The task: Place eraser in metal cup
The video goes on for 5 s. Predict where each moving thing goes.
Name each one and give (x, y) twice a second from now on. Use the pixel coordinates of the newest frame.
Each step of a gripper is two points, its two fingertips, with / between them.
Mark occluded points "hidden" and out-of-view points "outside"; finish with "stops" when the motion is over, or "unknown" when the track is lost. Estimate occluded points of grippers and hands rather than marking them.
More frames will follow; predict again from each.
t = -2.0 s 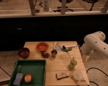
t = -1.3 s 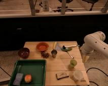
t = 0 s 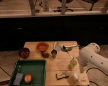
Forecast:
robot's right gripper: (82, 73)/(77, 59) (79, 77)/(73, 63) (76, 80)/(70, 66) (73, 80)/(67, 67) (70, 81)/(64, 69) (69, 82)/(63, 69) (69, 82)/(63, 69) (69, 81)/(63, 69) (69, 81)/(63, 69) (69, 81)/(63, 70) (68, 79)/(64, 71)

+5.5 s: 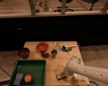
rectangular board eraser: (62, 75) (62, 75) (62, 75) (62, 75) (62, 75) (62, 75) (62, 75) (62, 75) (62, 74) (62, 73) (62, 71)
robot's right gripper: (67, 77)/(65, 72) (67, 72)/(66, 71) (68, 76)/(64, 68) (69, 79)/(63, 66) (68, 77)/(63, 67) (69, 78)/(63, 66) (68, 78)/(62, 67) (68, 79)/(62, 67) (67, 79)/(60, 68) (65, 79)/(60, 71) (63, 76)/(62, 74)

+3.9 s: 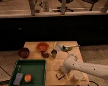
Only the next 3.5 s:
rectangular board eraser: (62, 75) (62, 73) (62, 72) (63, 70) (63, 68) (63, 67) (64, 65) (64, 64)
robot's right gripper: (67, 79)/(61, 68) (66, 79)/(60, 70) (64, 77)/(62, 73) (63, 75)/(63, 75) (64, 73)/(64, 72) (65, 70)/(64, 69) (65, 67)/(65, 66) (65, 64)/(64, 63)

